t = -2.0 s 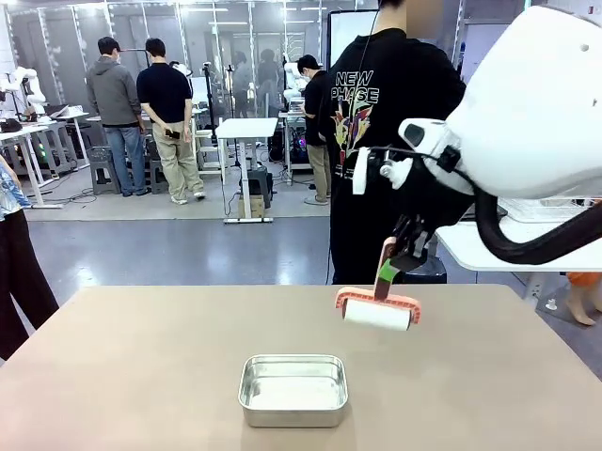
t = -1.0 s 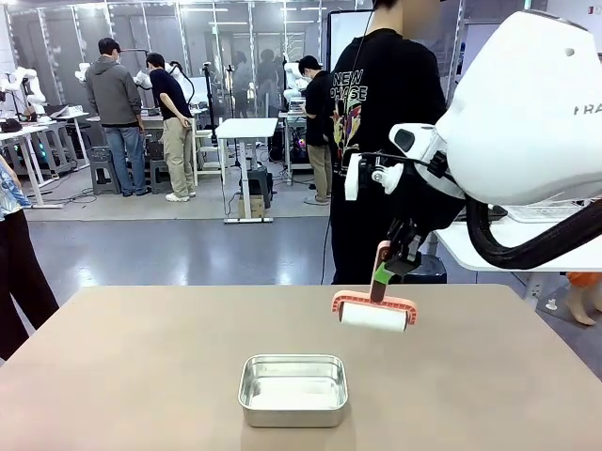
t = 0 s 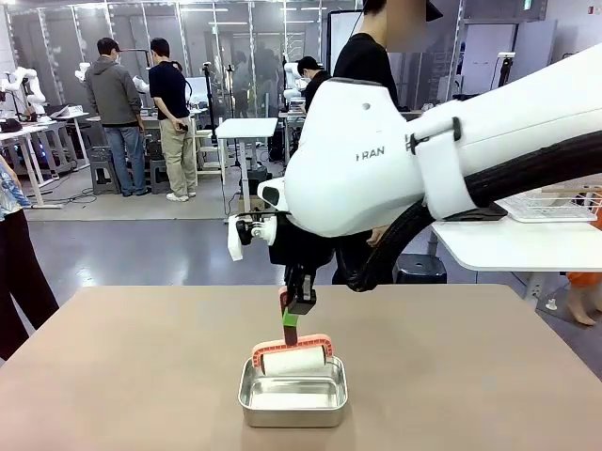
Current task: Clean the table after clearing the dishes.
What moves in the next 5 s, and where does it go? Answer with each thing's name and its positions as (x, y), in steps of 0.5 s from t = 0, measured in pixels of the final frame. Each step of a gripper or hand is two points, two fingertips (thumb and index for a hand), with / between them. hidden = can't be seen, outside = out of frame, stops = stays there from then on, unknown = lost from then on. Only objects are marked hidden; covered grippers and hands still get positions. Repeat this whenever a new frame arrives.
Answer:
pink-handled lint roller: (292, 345) (291, 350) (294, 350) (294, 355) (293, 359) stops
human hand on the left: (384, 241)/(375, 248) outside (401, 233)/(393, 241) (345, 243)/(338, 251) (290, 253)/(284, 260) (245, 262)/(240, 267) (244, 264)/(239, 270) (243, 266)/(238, 272) (244, 271)/(239, 278) (245, 276)/(240, 283) (237, 279)/(232, 285)
robot's right gripper: (287, 314)/(288, 323) (286, 320)/(286, 328) (289, 321)/(289, 329) (288, 327)/(288, 335) (289, 334)/(289, 342) (291, 335)/(290, 342) (291, 334)/(289, 346) (291, 329)/(288, 349) (295, 307)/(291, 334) (298, 303)/(293, 333) (298, 302)/(292, 332)

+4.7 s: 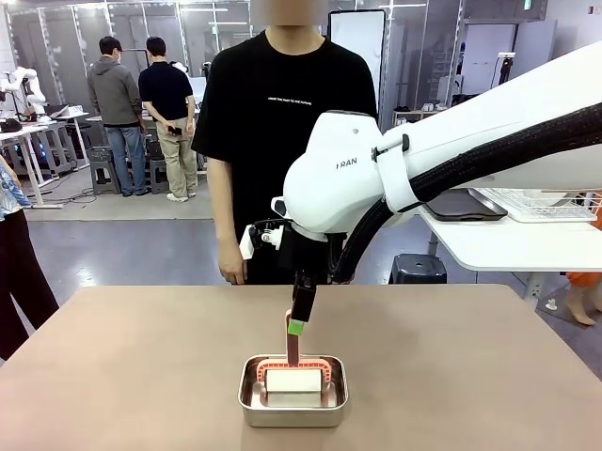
human hand on the left: (245, 278)/(241, 285) (231, 279)/(227, 285) (232, 279)/(228, 286) stops
robot's right gripper: (298, 302)/(293, 332) (297, 302)/(292, 332) (297, 302)/(292, 332) (297, 302)/(292, 332) (297, 302)/(292, 332) (297, 302)/(292, 332) (297, 302)/(292, 332) (297, 302)/(292, 332) (297, 302)/(292, 332) (297, 302)/(292, 332) (296, 291)/(288, 318)

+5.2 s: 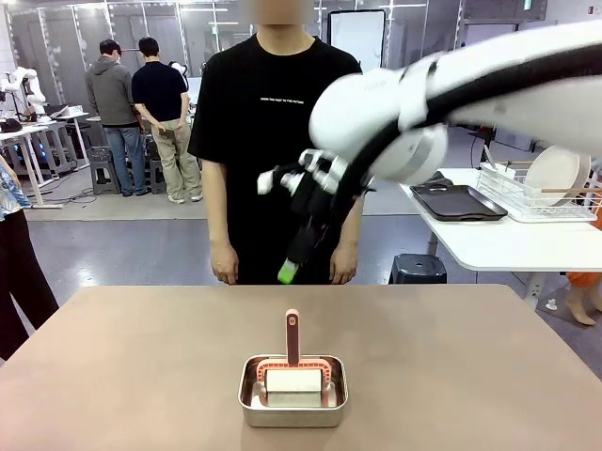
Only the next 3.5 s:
robot's right gripper: (299, 264)/(284, 279) (368, 230)/(364, 202) (480, 226)/(491, 181) outside outside stops

